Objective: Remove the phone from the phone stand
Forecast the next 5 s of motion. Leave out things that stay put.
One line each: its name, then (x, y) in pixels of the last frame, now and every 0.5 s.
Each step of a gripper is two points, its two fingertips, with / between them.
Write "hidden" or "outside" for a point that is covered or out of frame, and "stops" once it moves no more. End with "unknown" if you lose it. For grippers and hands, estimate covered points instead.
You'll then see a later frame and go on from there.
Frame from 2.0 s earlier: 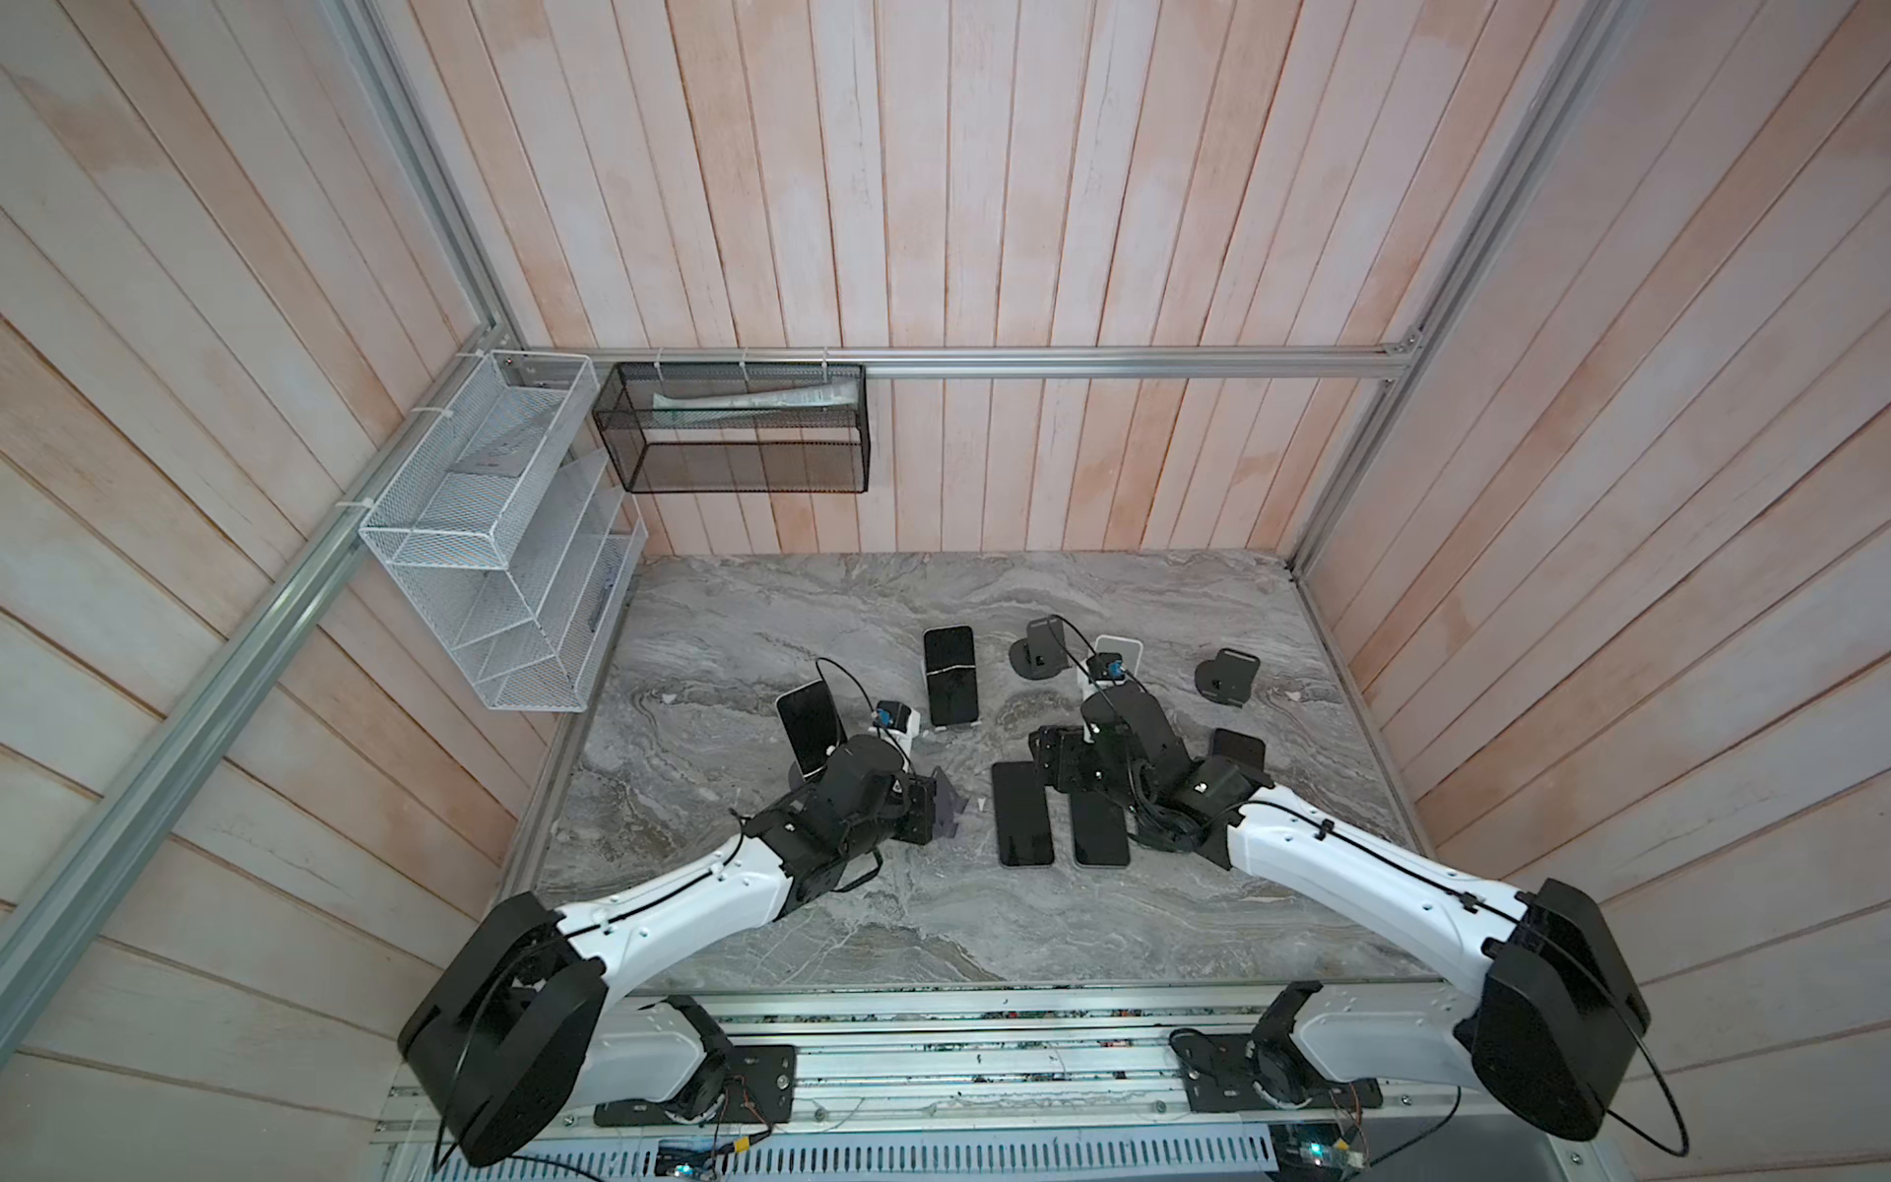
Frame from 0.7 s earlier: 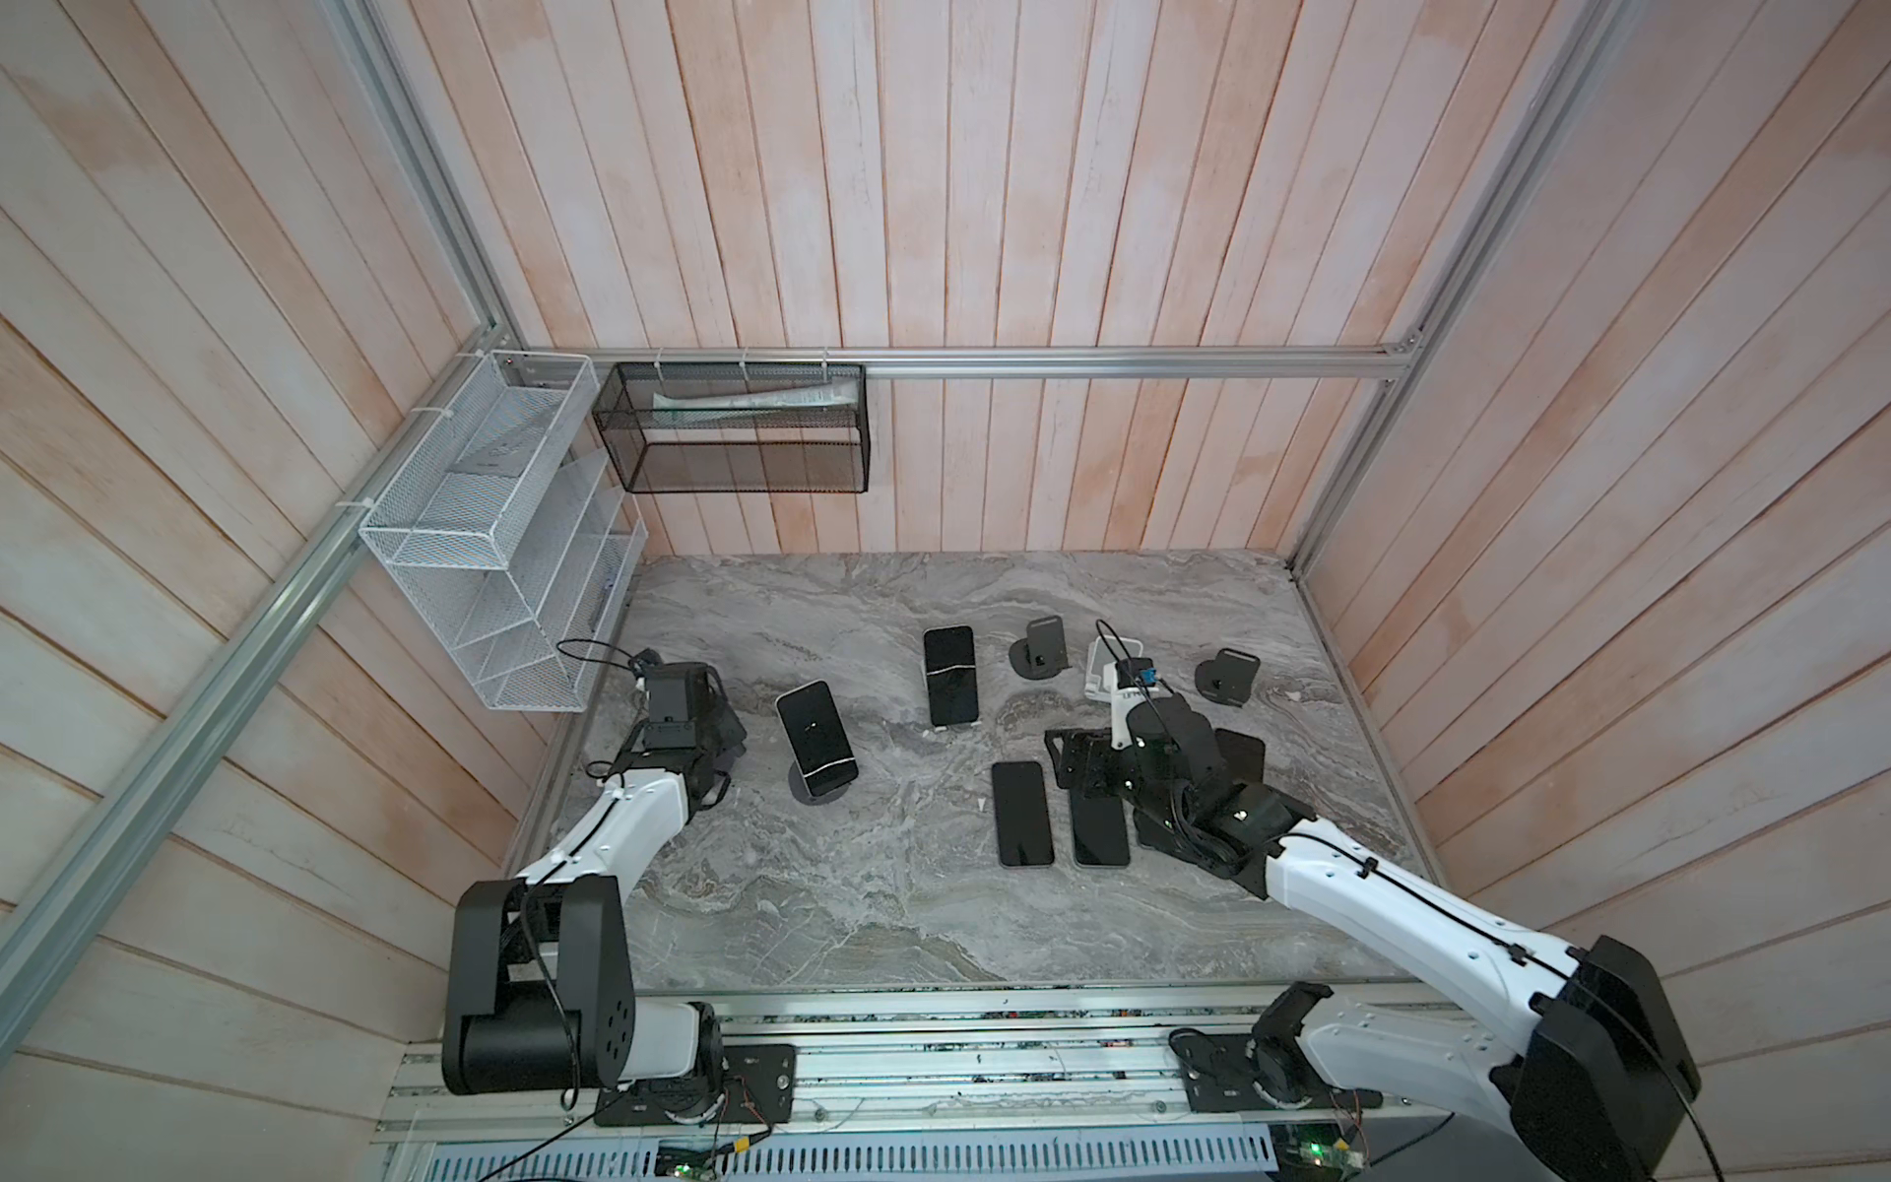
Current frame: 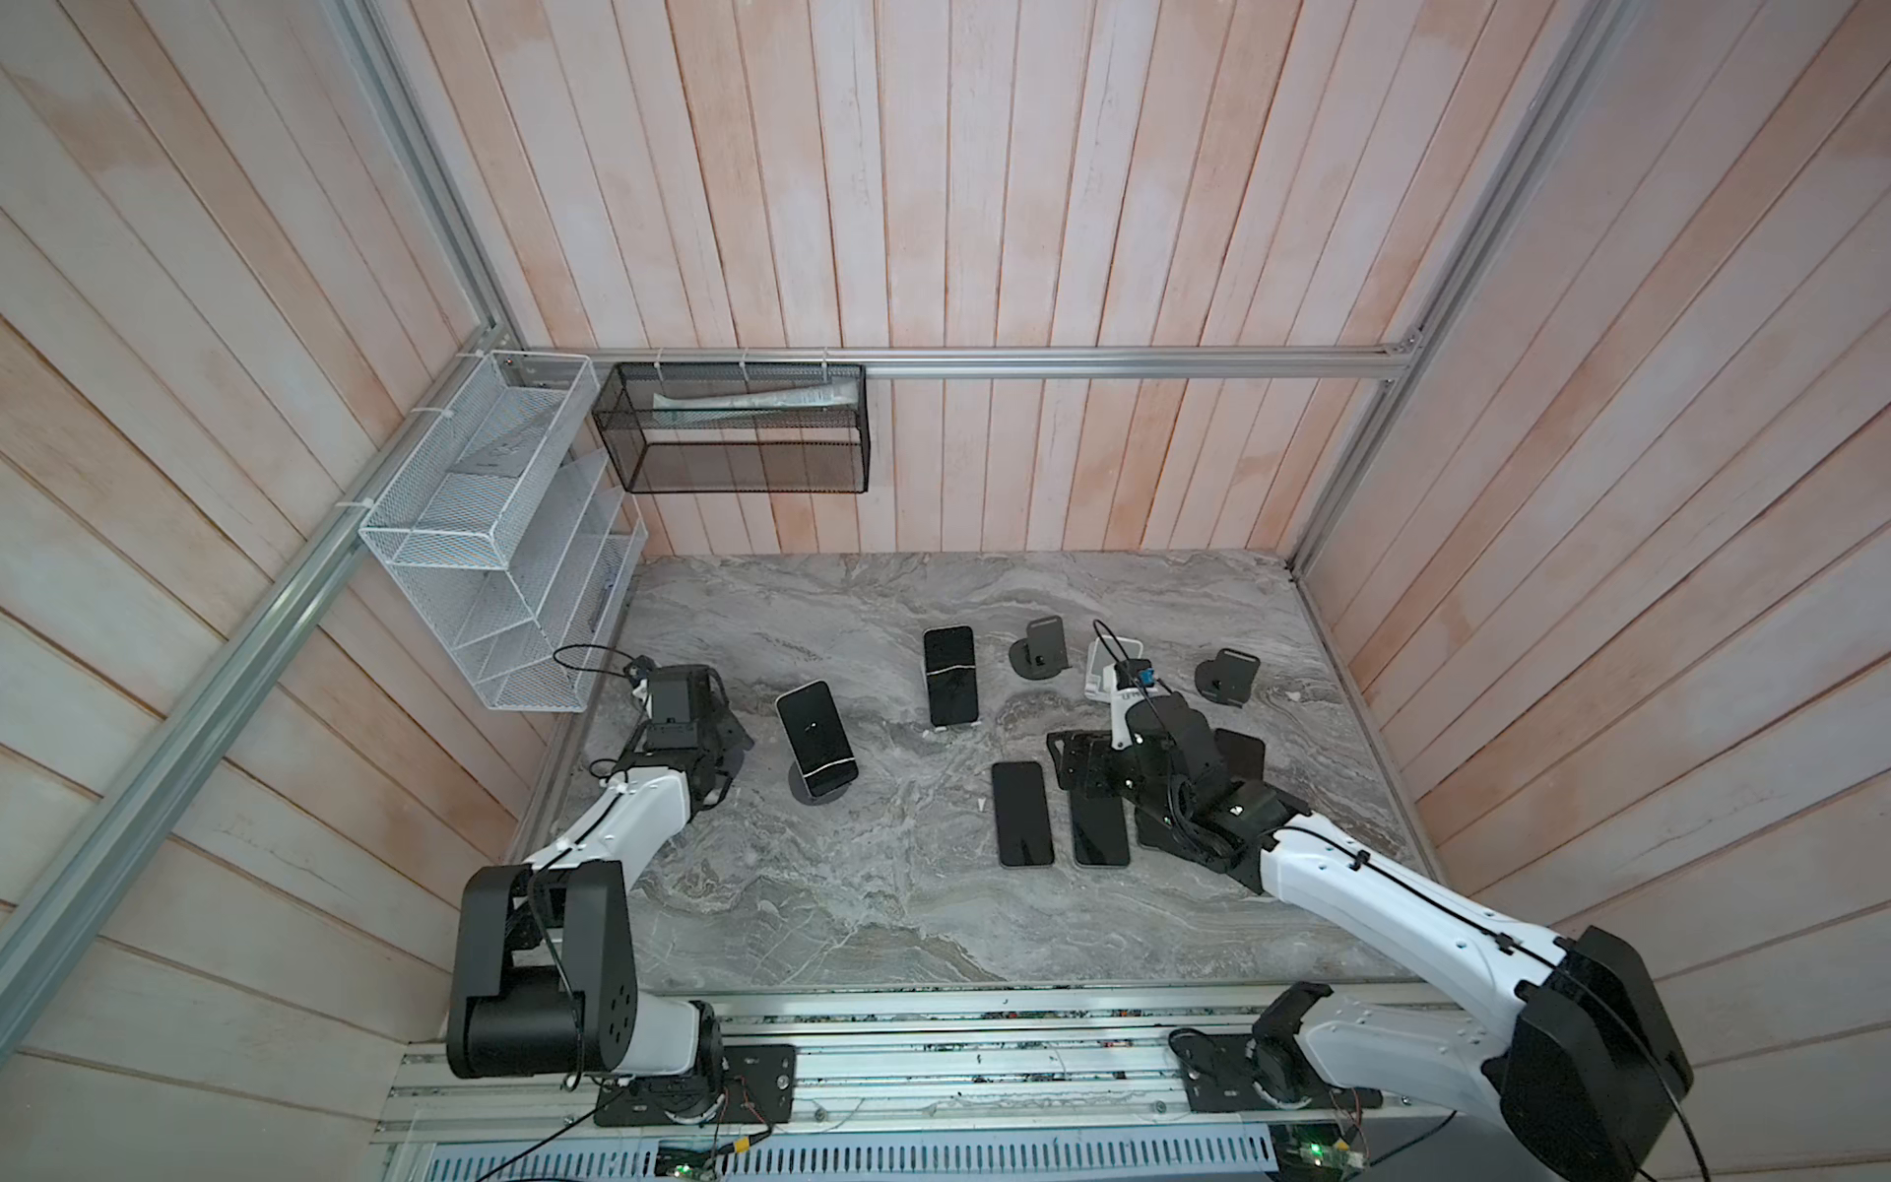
black smartphone: (951, 674) (951, 674) (951, 674) (951, 674) (951, 674) (951, 674) (951, 674) (954, 677) (951, 662) (940, 718) (944, 749)
left gripper: (700, 727)/(733, 742) (698, 619)/(727, 612) (769, 587)/(815, 584) (766, 593)/(816, 588) (752, 591)/(804, 585) stops
right gripper: (1058, 780)/(1049, 736) (1050, 755)/(1041, 708) (966, 682)/(966, 635) (922, 652)/(919, 610) (911, 653)/(949, 628) (916, 664)/(973, 654) (918, 670)/(977, 663) (925, 677)/(984, 671) (919, 665)/(981, 659) (904, 721)/(969, 712) (909, 748)/(973, 741)

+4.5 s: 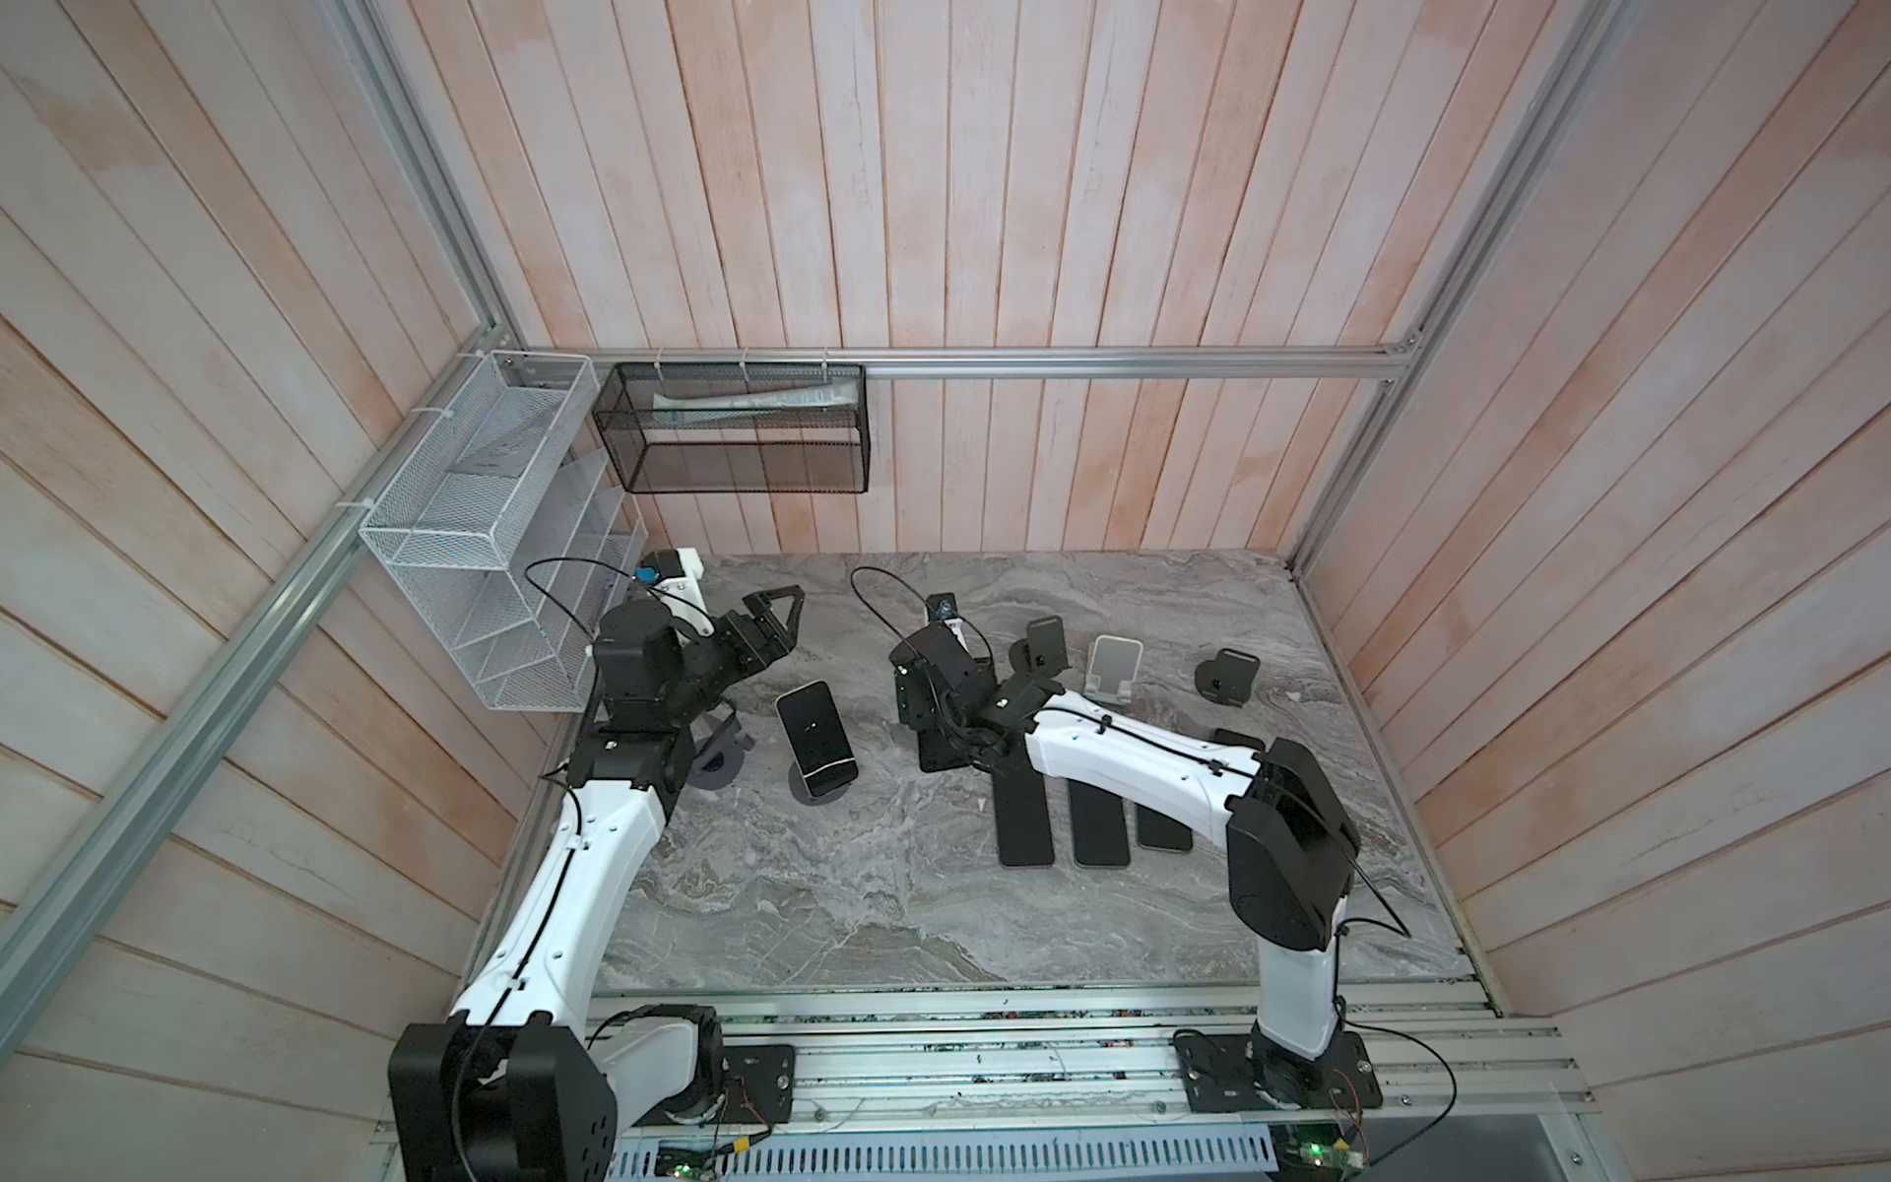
black smartphone: (940, 718) (944, 749) (947, 781) (949, 802) (953, 822) stops
left gripper: (751, 597)/(801, 588) (749, 597)/(801, 588) (748, 597)/(801, 588) (748, 597)/(801, 588) (750, 597)/(801, 588) (751, 597)/(804, 591) (751, 597)/(804, 591) (751, 597)/(801, 591) (745, 597)/(795, 587) (736, 597)/(784, 585) (719, 597)/(762, 585)
right gripper: (904, 721)/(969, 712) (909, 748)/(973, 741) (915, 776)/(977, 770) (916, 792)/(978, 786) (918, 808)/(982, 802) (922, 807)/(987, 801) (919, 804)/(987, 798) (916, 807)/(990, 801) (912, 788)/(966, 773) (897, 769)/(922, 738) (859, 754)/(851, 700)

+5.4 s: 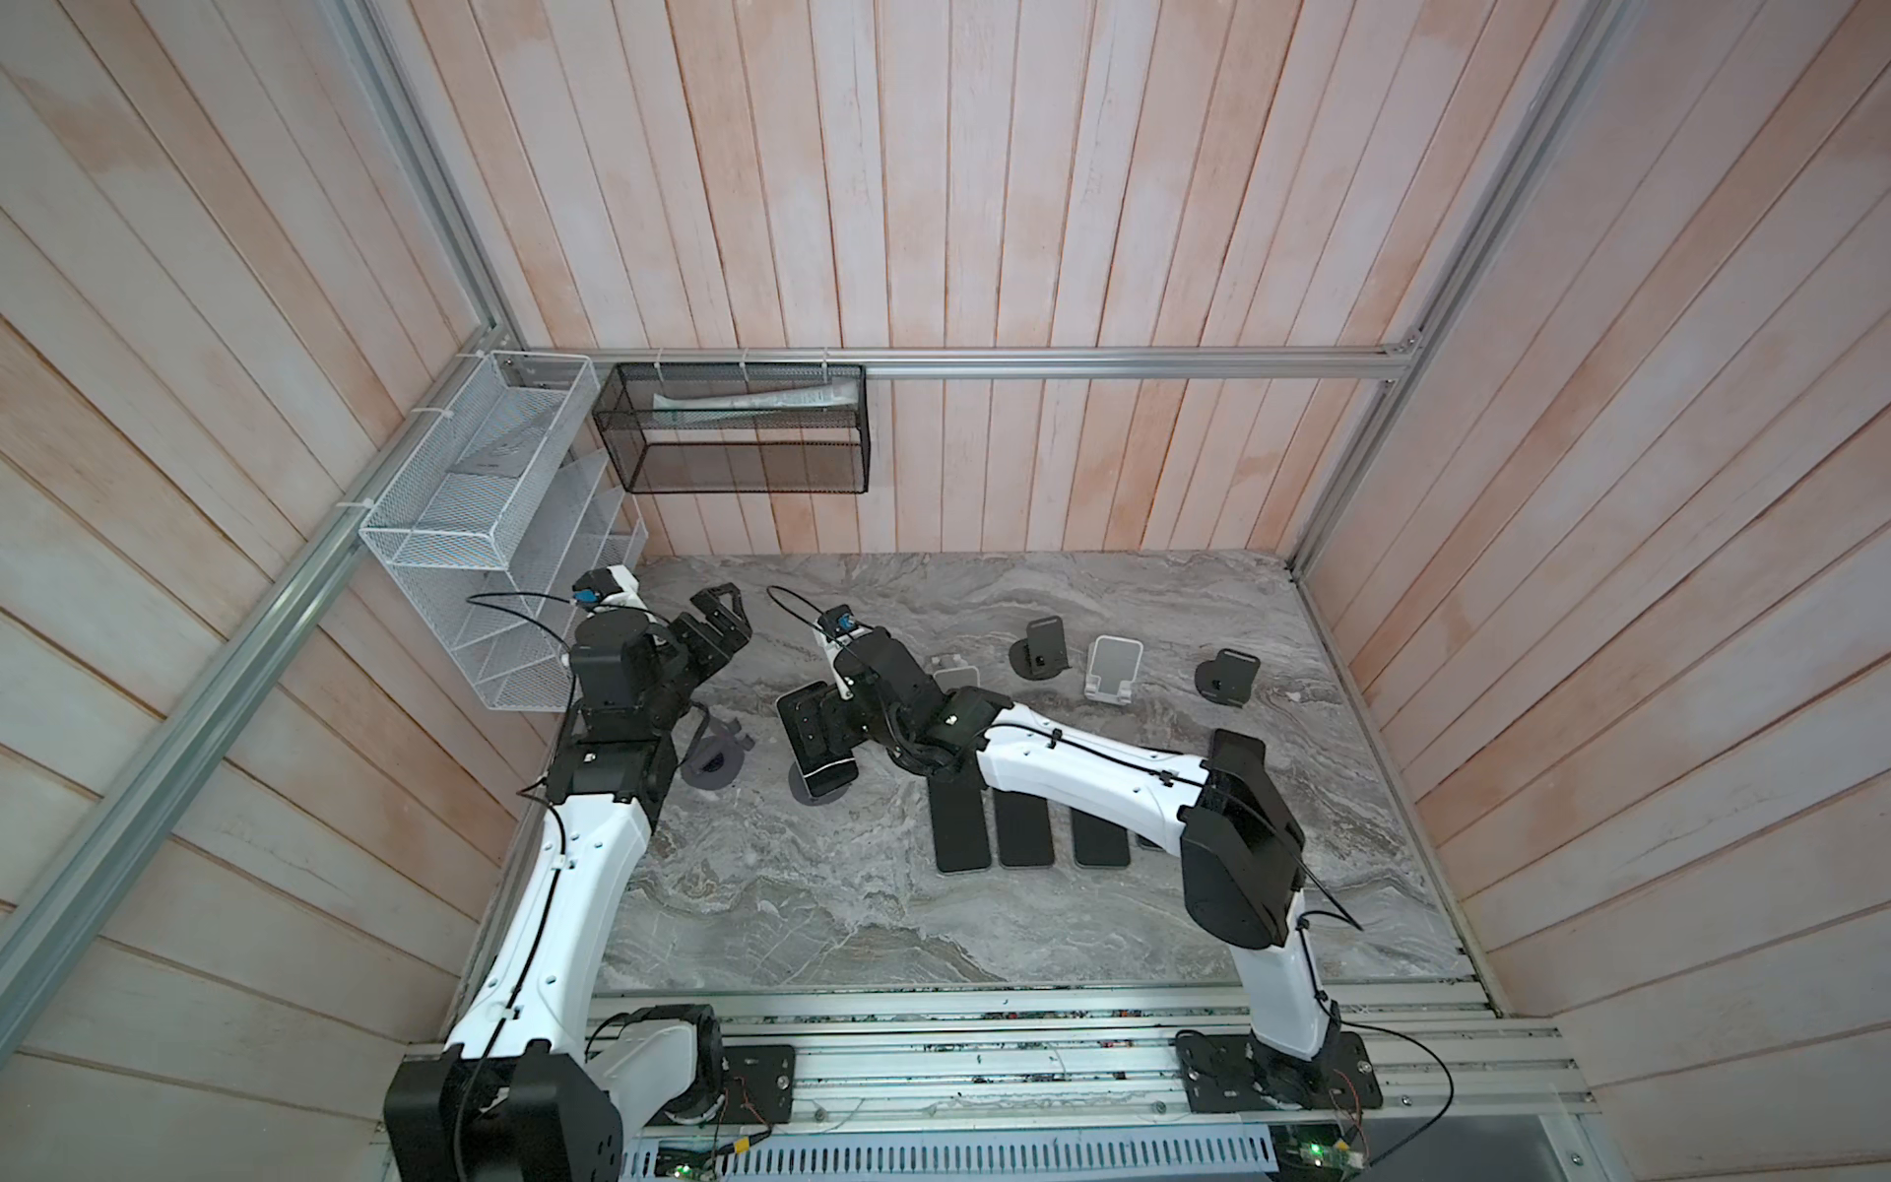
black smartphone: (816, 736) (816, 736) (816, 736) (814, 734) (813, 733) (819, 720) (846, 732) (870, 784) (881, 810) (892, 828) (897, 836)
right gripper: (810, 754)/(804, 697) (777, 754)/(821, 709) (777, 748)/(836, 724) (779, 748)/(838, 725) (780, 748)/(839, 727) (788, 740)/(846, 717) (815, 748)/(874, 728) (841, 793)/(900, 781) (850, 807)/(911, 799) (859, 815)/(921, 811) (863, 819)/(926, 816)

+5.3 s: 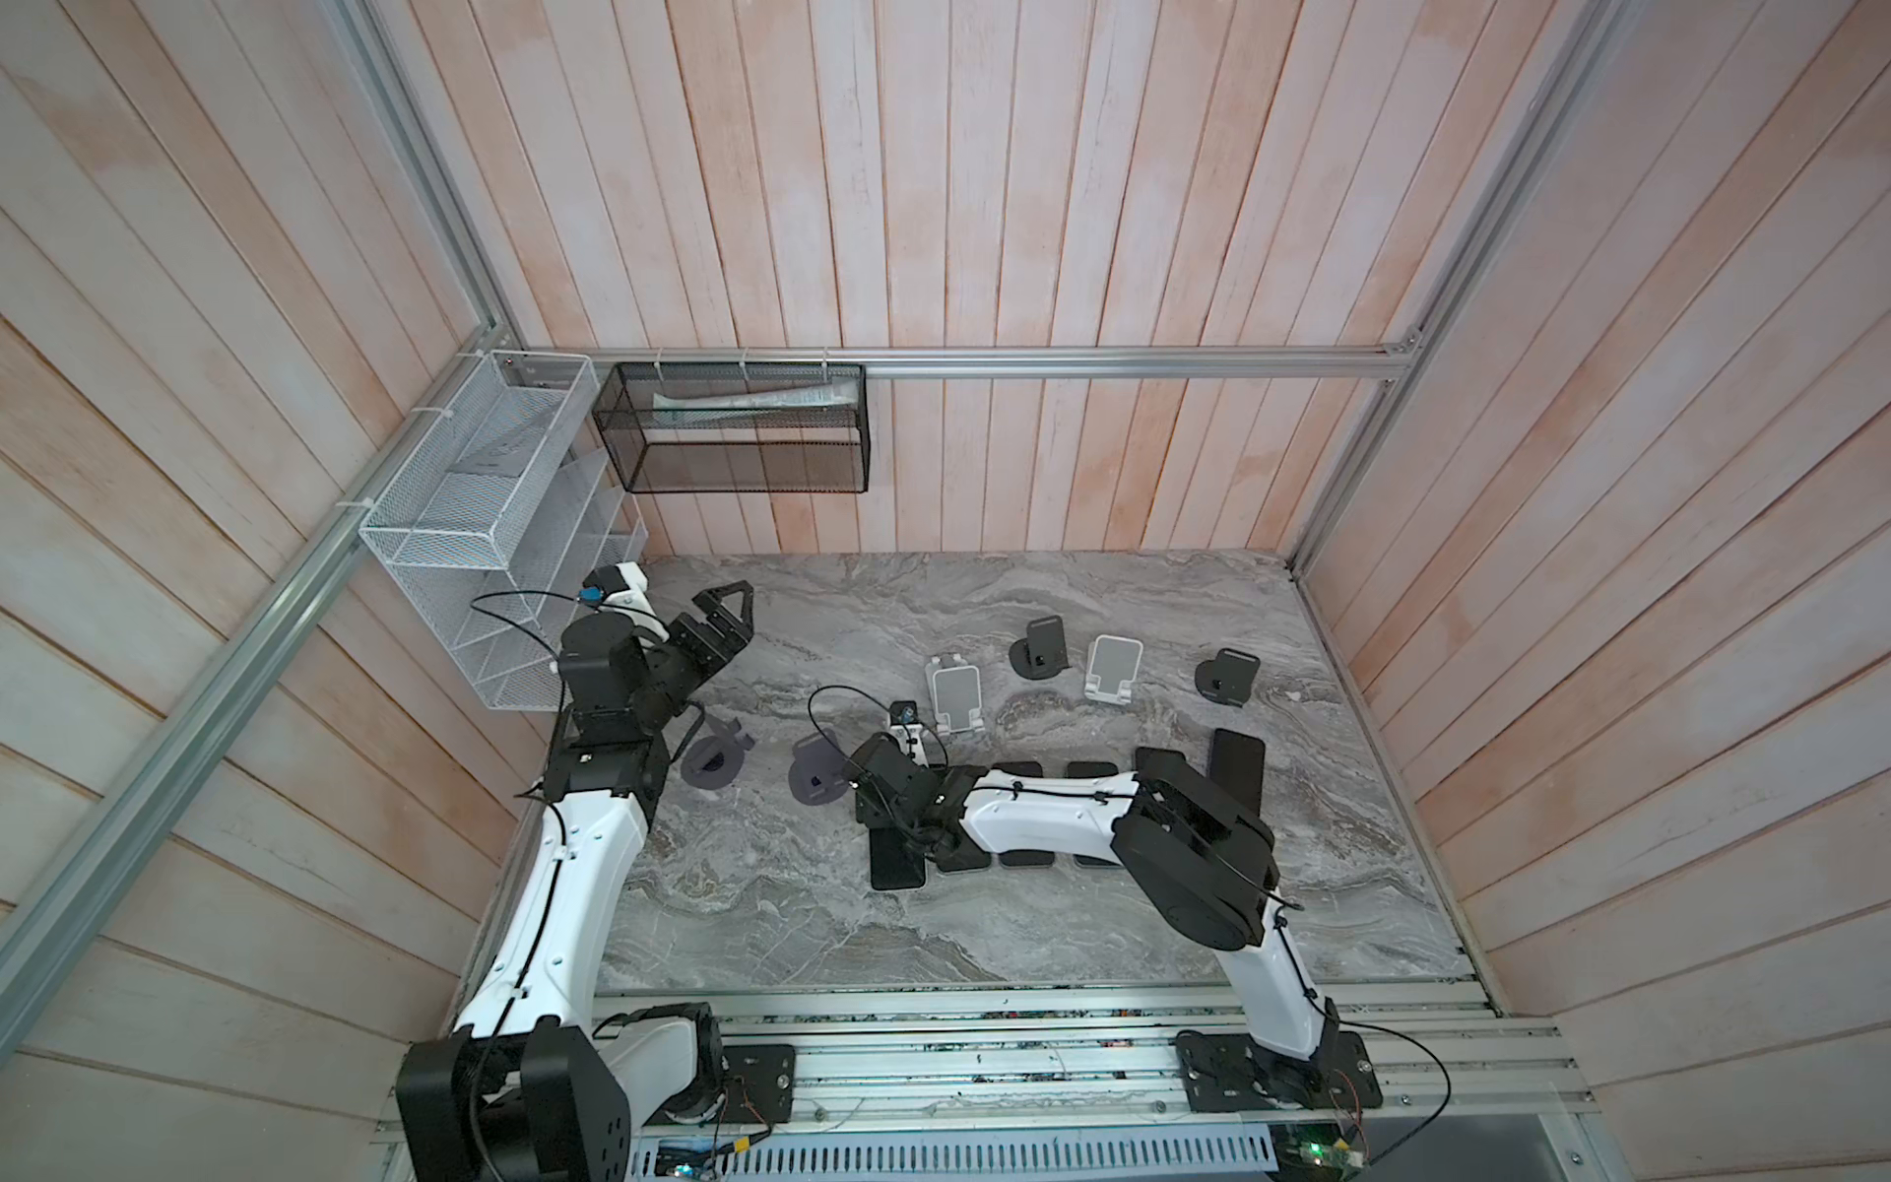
left gripper: (697, 597)/(751, 582) (697, 600)/(751, 585) (699, 600)/(752, 585) (713, 613)/(762, 595) (740, 689)/(776, 667) (718, 731)/(770, 720) (676, 738)/(765, 729) (671, 730)/(758, 717) stops
right gripper: (860, 819)/(925, 816) (851, 819)/(920, 816) (853, 818)/(923, 813) (885, 794)/(922, 775) (1025, 793)/(1020, 741) (1108, 728)/(1168, 717) (1182, 719)/(1258, 713) (1206, 728)/(1284, 722) (1200, 719)/(1282, 715) stops

